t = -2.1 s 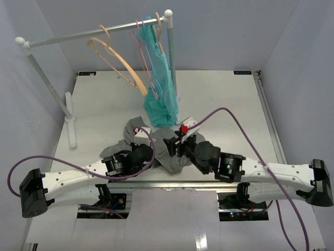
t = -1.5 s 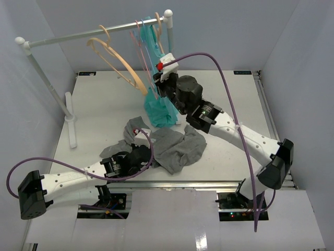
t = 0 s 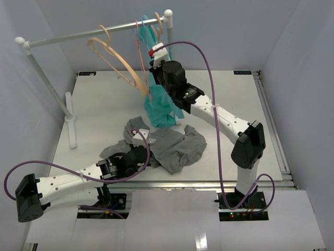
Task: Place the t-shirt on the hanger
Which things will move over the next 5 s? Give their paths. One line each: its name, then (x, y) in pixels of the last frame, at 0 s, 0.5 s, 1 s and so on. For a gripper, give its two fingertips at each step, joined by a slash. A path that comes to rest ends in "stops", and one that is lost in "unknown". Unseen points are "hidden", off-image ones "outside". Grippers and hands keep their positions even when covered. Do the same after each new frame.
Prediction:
gray t-shirt: (159, 145) (159, 145) (159, 145) (158, 144) (156, 143) (154, 143) (153, 142) (151, 142) (149, 141) (149, 142) (150, 143)
blue wire hanger: (149, 58) (152, 50) (158, 51) (170, 75) (188, 116) (185, 129) (177, 134) (171, 133) (167, 128) (169, 129) (172, 133)
robot's left gripper: (150, 151)/(150, 151) (150, 151)/(150, 151) (150, 151)/(150, 151) (153, 145)/(153, 145) (146, 120)/(146, 120) (140, 115)/(140, 115) (142, 115)/(142, 115) (150, 109)/(150, 109) (155, 111)/(155, 111) (162, 114)/(162, 114) (162, 116)/(171, 119)
robot's right gripper: (154, 67)/(156, 67) (155, 65)/(155, 65) (162, 55)/(163, 55) (193, 71)/(193, 70) (208, 127)/(208, 127) (200, 143)/(200, 143) (193, 141)/(193, 141) (184, 138)/(184, 138) (178, 132)/(178, 132) (178, 132)/(178, 132) (182, 138)/(182, 138)

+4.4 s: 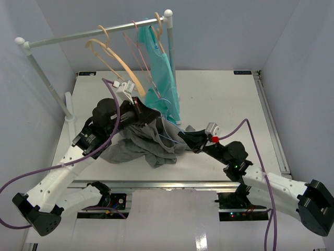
blue wire hanger: (168, 129) (172, 131) (172, 139) (171, 141) (173, 138) (176, 142) (175, 143) (169, 144) (162, 128) (160, 120) (164, 121)
beige plastic hanger: (115, 63) (111, 64) (113, 63) (110, 64) (109, 64) (111, 64) (107, 64) stops
robot's left gripper: (160, 113)/(160, 113) (163, 113)/(171, 115) (154, 115)/(167, 119) (155, 112)/(165, 117) (146, 109)/(153, 119) (158, 126)/(159, 128) (161, 135)/(161, 136) (164, 142)/(164, 142) (156, 131)/(156, 131) (153, 128)/(153, 128) (155, 127)/(155, 127)
robot's right gripper: (178, 132)/(178, 132) (180, 134)/(180, 134) (182, 144)/(182, 144) (181, 146)/(181, 146) (186, 143)/(186, 142) (188, 145)/(188, 145) (188, 146)/(188, 145) (184, 146)/(184, 146) (196, 132)/(207, 120) (185, 133)/(192, 130) (172, 142)/(178, 139)

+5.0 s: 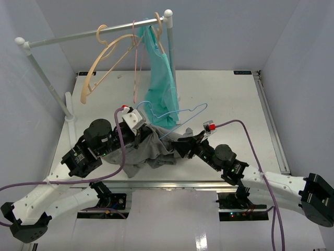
gray t-shirt: (148, 146) (148, 147) (150, 147) (151, 147) (156, 151) (159, 154) (159, 155) (160, 155) (165, 153) (172, 153) (181, 153)
blue wire hanger: (164, 121) (164, 122) (166, 131) (166, 131) (167, 137) (168, 143) (168, 145) (169, 145) (174, 141) (179, 139) (185, 134)
robot's left gripper: (155, 127)/(155, 127) (154, 128)/(154, 128) (156, 138)/(156, 138) (151, 137)/(151, 137) (159, 139)/(159, 139) (161, 146)/(161, 146) (162, 150)/(162, 150) (162, 148)/(162, 148) (158, 140)/(159, 146) (143, 118)/(151, 134) (129, 127)/(138, 140)
robot's right gripper: (172, 142)/(178, 139) (171, 143)/(171, 143) (202, 120)/(202, 120) (209, 116)/(209, 116) (179, 125)/(180, 125) (180, 136)/(185, 123) (164, 138)/(167, 124) (156, 134)/(156, 133) (166, 129)/(167, 129) (171, 129)/(171, 128) (187, 118)/(187, 118)

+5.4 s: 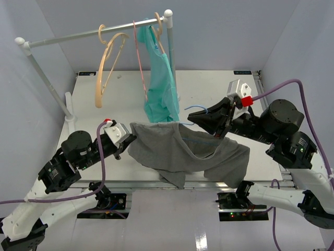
gray t-shirt: (187, 152) (188, 146) (188, 140) (186, 140) (188, 141) (183, 147) (178, 149) (178, 149) (174, 150) (166, 154) (160, 156)
blue wire hanger: (190, 131) (190, 121) (191, 113) (191, 111) (188, 114) (179, 122) (174, 126) (175, 124) (169, 124) (161, 127) (155, 128)
robot's left gripper: (136, 136)/(137, 136) (134, 130)/(134, 130) (131, 126)/(131, 126) (125, 126)/(125, 126) (120, 122)/(132, 132) (127, 101)/(138, 119) (153, 112)/(159, 128) (157, 125)/(157, 125) (155, 126)/(155, 126) (141, 133)/(141, 133) (135, 137)/(135, 137)
robot's right gripper: (188, 116)/(188, 115) (195, 107)/(195, 106) (188, 96)/(188, 95) (189, 95)/(189, 95) (187, 98)/(187, 98) (171, 109)/(172, 108) (166, 113)/(167, 113) (166, 111)/(167, 111) (167, 125)/(174, 104) (179, 136)/(183, 111) (183, 142)/(184, 130)

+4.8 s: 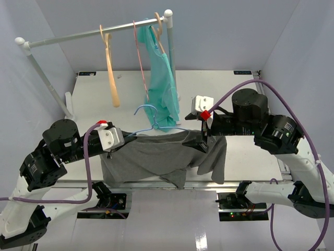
gray t-shirt: (162, 156) (158, 155) (155, 138) (167, 154) (163, 152) (166, 155) (164, 139) (155, 118) (155, 117) (154, 112) (150, 101)
blue wire hanger: (158, 131) (151, 125) (148, 98) (157, 119) (155, 114) (164, 118) (164, 91) (149, 62) (155, 64) (156, 60) (151, 43)
pink wire hanger: (140, 61) (140, 61) (140, 61) (140, 61) (140, 61) (140, 61) (140, 59) (137, 51) (142, 57) (146, 61) (145, 60)
robot's left gripper: (137, 136)/(137, 136) (133, 130)/(133, 130) (133, 97)/(133, 97) (134, 100)/(149, 120) (107, 88)/(129, 104) (101, 87)/(125, 100) (104, 91)/(127, 102) (81, 99)/(105, 107) (72, 103)/(96, 111) (75, 102)/(98, 110) (75, 103)/(98, 111)
robot's right gripper: (182, 143)/(184, 119) (177, 137)/(179, 127) (184, 99)/(188, 88) (180, 129)/(180, 128) (172, 122)/(173, 122) (183, 130)/(184, 130) (176, 102)/(176, 101) (157, 72)/(157, 71) (167, 85)/(167, 85) (156, 69)/(157, 69) (158, 55)/(159, 55)

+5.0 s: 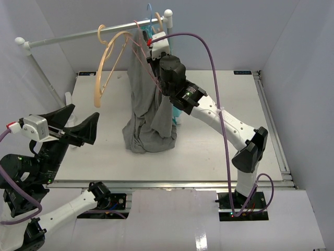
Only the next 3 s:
gray t-shirt: (150, 101) (153, 108) stops
blue wire hanger: (151, 43) (153, 57) stops
robot's left gripper: (75, 103)/(98, 111) (80, 105)/(103, 113) (100, 102)/(122, 110) (120, 99)/(140, 106) (133, 125)/(148, 129) (142, 130)/(156, 136) (139, 130)/(154, 136)
robot's right gripper: (158, 55)/(159, 55) (160, 65)/(161, 64) (161, 66)/(179, 58) (179, 106)/(195, 98) (185, 126)/(197, 119) (185, 132)/(200, 125) (190, 134)/(205, 127)

